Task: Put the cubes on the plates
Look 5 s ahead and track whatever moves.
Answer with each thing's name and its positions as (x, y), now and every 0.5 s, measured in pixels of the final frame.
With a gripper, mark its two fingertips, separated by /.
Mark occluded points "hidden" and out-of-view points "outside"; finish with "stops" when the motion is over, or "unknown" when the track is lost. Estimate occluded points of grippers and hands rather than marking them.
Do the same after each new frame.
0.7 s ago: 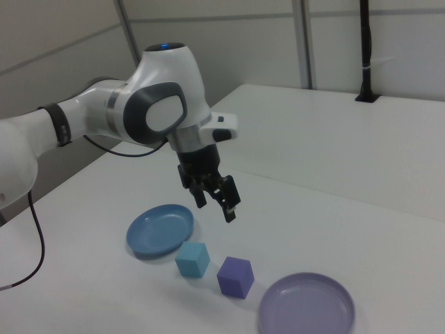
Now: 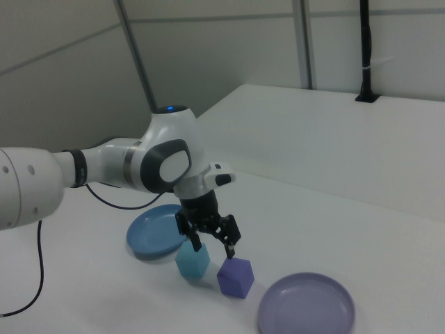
purple cube: (236, 278) (235, 274) (235, 270) (240, 270) (266, 285) (293, 301) (302, 306) stops
gripper: (231, 257)/(201, 250) (248, 273)/(216, 269) (250, 284)/(220, 280) (243, 264)/(226, 258) (291, 280)/(274, 265) (308, 313)/(289, 296) (315, 295)/(288, 275) (238, 247)/(211, 238) (204, 244)/(177, 239) (195, 255)/(168, 251) (200, 266)/(174, 263)

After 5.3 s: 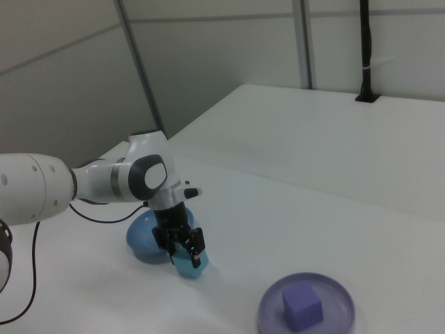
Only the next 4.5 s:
light blue cube: (190, 260) (172, 246) (154, 232) (156, 235) stops
gripper: (198, 267)/(178, 264) (190, 238)/(174, 234) (157, 237)/(144, 231) (153, 240)/(137, 232) (146, 226)/(128, 219) (196, 231)/(172, 220) (233, 239)/(206, 224) (225, 236)/(199, 222) stops

